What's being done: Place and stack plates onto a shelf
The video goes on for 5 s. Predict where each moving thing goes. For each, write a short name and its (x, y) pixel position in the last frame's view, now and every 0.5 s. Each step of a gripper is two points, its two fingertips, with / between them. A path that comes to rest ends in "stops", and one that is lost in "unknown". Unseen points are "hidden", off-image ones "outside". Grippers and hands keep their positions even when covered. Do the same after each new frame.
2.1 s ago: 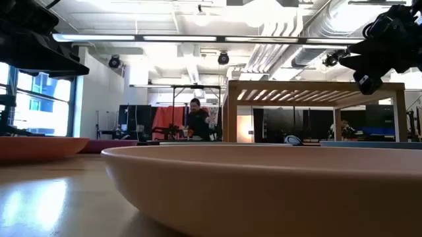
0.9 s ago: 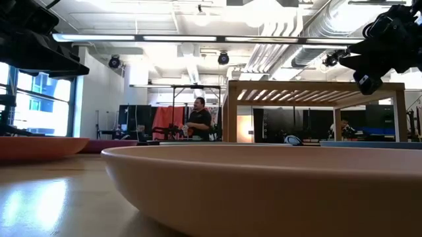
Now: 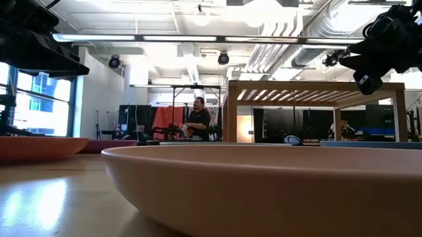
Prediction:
robot's right gripper: (349, 53)/(342, 62) (348, 53)/(342, 62) (348, 53)/(342, 62) (346, 53)/(340, 62) (343, 47)/(337, 57) outside outside (314, 5)/(314, 17) (322, 60)/(327, 71) (332, 109)/(339, 115) (354, 145)/(362, 148)

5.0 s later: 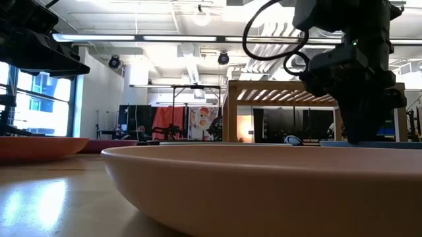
blue plate: (382, 151) (382, 151) (377, 140) (345, 106) (306, 74) (266, 42) (245, 29) (253, 43) (253, 69) (261, 72) (261, 74)
robot's left gripper: (88, 70)/(80, 67) (88, 70)/(80, 67) (88, 70)/(80, 67) (88, 70)/(80, 67) (90, 63)/(82, 60) (94, 44)/(88, 37) (97, 25)/(91, 14) (104, 26)/(100, 15) stops
robot's right gripper: (354, 145)/(362, 148) (359, 158)/(364, 159) (353, 136)/(354, 136) (304, 72)/(304, 72) outside outside outside (256, 33)/(256, 33) (257, 63)/(257, 63) (260, 70)/(260, 70) (259, 72)/(259, 72)

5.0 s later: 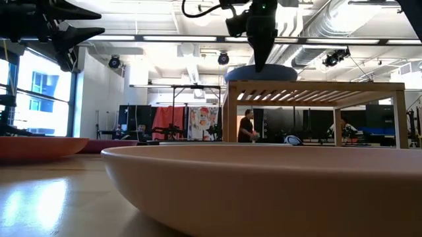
robot's left gripper: (105, 29)/(102, 18) (104, 24)/(101, 13) outside outside (140, 16)/(143, 12) (134, 78)/(138, 75) (130, 109)/(135, 107) (125, 128)/(130, 127) (119, 141)/(125, 141) (115, 147)/(121, 148) (117, 149)/(119, 149)
robot's right gripper: (259, 72)/(259, 72) (254, 61)/(255, 62) (239, 23)/(242, 26) stops

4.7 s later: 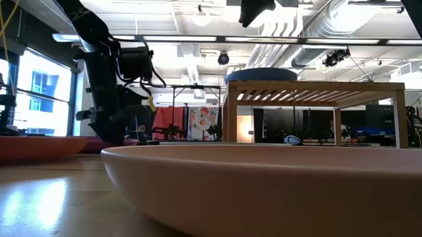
purple plate: (97, 144) (97, 145) (94, 134) (108, 119) (137, 76) (166, 45) (186, 38) (194, 38) (197, 40) (200, 46) (203, 52)
robot's left gripper: (115, 149)/(120, 150) (118, 145)/(118, 145) (111, 126)/(111, 126) (107, 101)/(107, 101) (120, 62)/(120, 62) (136, 32)/(135, 32) (156, 45)/(155, 45) (163, 41)/(162, 41) (163, 42)/(162, 42) (160, 44)/(159, 44) (163, 42)/(157, 45)
robot's right gripper: (241, 23)/(244, 26) (241, 23)/(244, 26) (241, 23)/(245, 26) (240, 20)/(244, 24) (238, 17)/(244, 21) (236, 10)/(243, 15) (227, 25)/(234, 29) (230, 40)/(237, 42) (233, 44)/(234, 44) stops

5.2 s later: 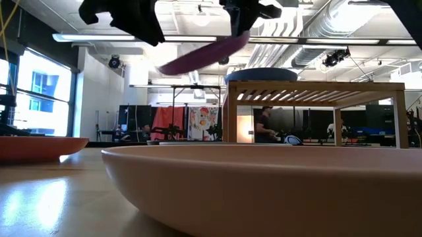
purple plate: (204, 55) (220, 49) (240, 49) (253, 46) (257, 55) (260, 65) (262, 71) stops
robot's left gripper: (164, 41)/(158, 44) (163, 30)/(160, 33) (167, 30)/(165, 32) (167, 36)/(167, 38) (167, 40)/(168, 40) (166, 44)/(168, 44) (166, 44)/(168, 44) (164, 45)/(166, 45) (147, 60)/(150, 58) (115, 94)/(122, 91) (92, 112)/(100, 111)
robot's right gripper: (237, 45)/(237, 45) (248, 39)/(248, 39) (261, 46)/(261, 46) (269, 49)/(269, 49) (269, 59)/(269, 59) (273, 73)/(273, 73) (273, 74)/(273, 75) (274, 75)/(276, 77) (273, 59)/(275, 62) (265, 47)/(267, 51) (257, 36)/(259, 40)

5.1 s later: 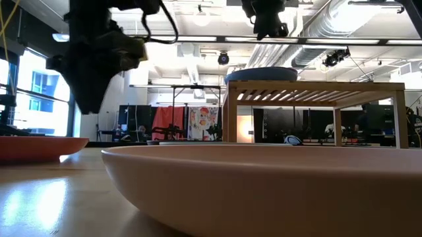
orange plate: (26, 149) (26, 149) (26, 149) (26, 149) (27, 147) (27, 144) (39, 134) (61, 115) (124, 63) (170, 37) (191, 20)
robot's left gripper: (86, 113)/(94, 113) (73, 111)/(82, 111) (72, 110)/(81, 110) (73, 113)/(82, 113) (65, 135)/(73, 138) (62, 149)/(70, 153) (62, 153)/(62, 153) (65, 110)/(65, 110) (106, 59)/(106, 59) (142, 34)/(142, 34) (165, 22)/(165, 22)
robot's right gripper: (256, 33)/(259, 38) (255, 24)/(257, 29) (256, 12)/(259, 18) (259, 5)/(261, 11) (260, 3)/(263, 9) (260, 3)/(262, 9) (260, 3)/(262, 9) (256, 12)/(258, 17) (248, 24)/(251, 28) (233, 18)/(237, 22) (233, 14)/(236, 19)

